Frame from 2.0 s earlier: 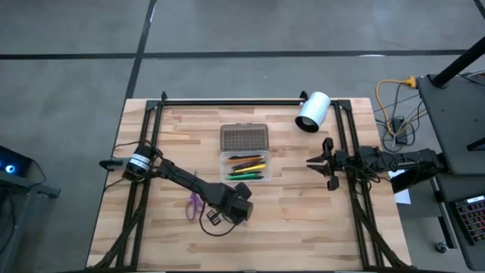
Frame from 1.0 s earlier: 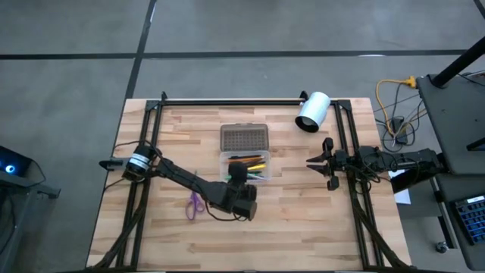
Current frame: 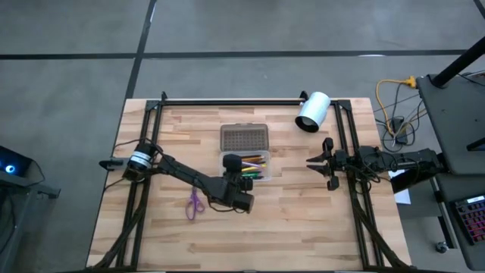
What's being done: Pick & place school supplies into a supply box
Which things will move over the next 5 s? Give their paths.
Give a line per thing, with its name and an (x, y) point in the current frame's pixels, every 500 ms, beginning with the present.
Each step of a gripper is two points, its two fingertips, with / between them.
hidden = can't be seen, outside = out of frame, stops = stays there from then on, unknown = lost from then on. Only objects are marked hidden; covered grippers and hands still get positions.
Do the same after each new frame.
robot's left gripper: (240, 160)/(240, 161) (240, 159)/(240, 162) (240, 162)/(240, 165) (237, 179)/(237, 182) (221, 191)/(222, 195) (208, 200)/(210, 203) (204, 205)/(206, 208) (200, 208)/(202, 210) stops

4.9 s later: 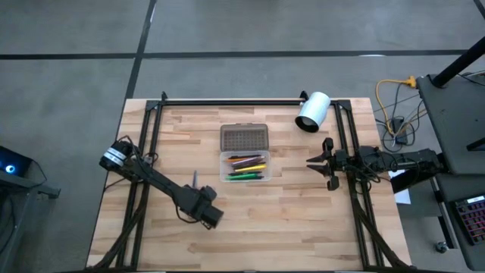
purple scissors: (195, 199) (194, 199) (193, 198) (194, 193) (196, 186) (197, 182) (210, 177) (225, 170) (236, 166) (242, 166) (245, 168)
robot's left gripper: (201, 209)/(203, 211) (202, 209)/(204, 211) (203, 210)/(203, 210) (205, 207)/(205, 207) (203, 204)/(203, 204) (197, 199)/(197, 199) (203, 192)/(203, 192) (213, 185)/(213, 185) (224, 181)/(224, 181) (229, 178)/(229, 178) (228, 176)/(228, 176)

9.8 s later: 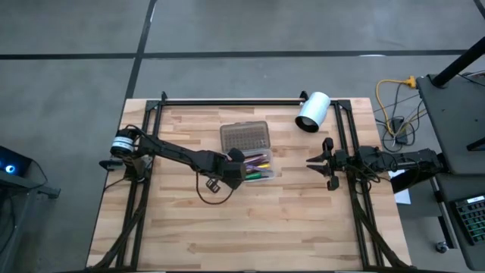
robot's left gripper: (233, 170)/(233, 171) (234, 170)/(233, 171) (234, 170)/(233, 171) (235, 168)/(232, 172) (234, 169)/(232, 173) (240, 173)/(239, 178) (235, 166)/(235, 170) (219, 160)/(219, 165) (218, 160)/(218, 165) (210, 160)/(210, 165) (205, 160)/(204, 165)

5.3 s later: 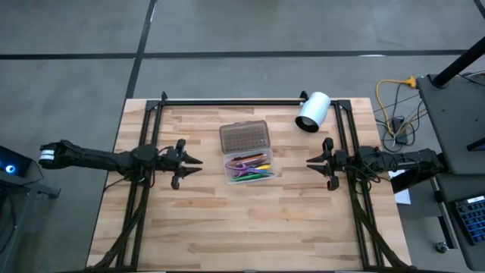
robot's left gripper: (202, 162)/(201, 167) (197, 161)/(196, 166) (189, 159)/(188, 164) (189, 160)/(188, 165) (191, 163)/(190, 168) (192, 164)/(191, 169) (194, 166)/(193, 171) (196, 168)/(196, 173) stops

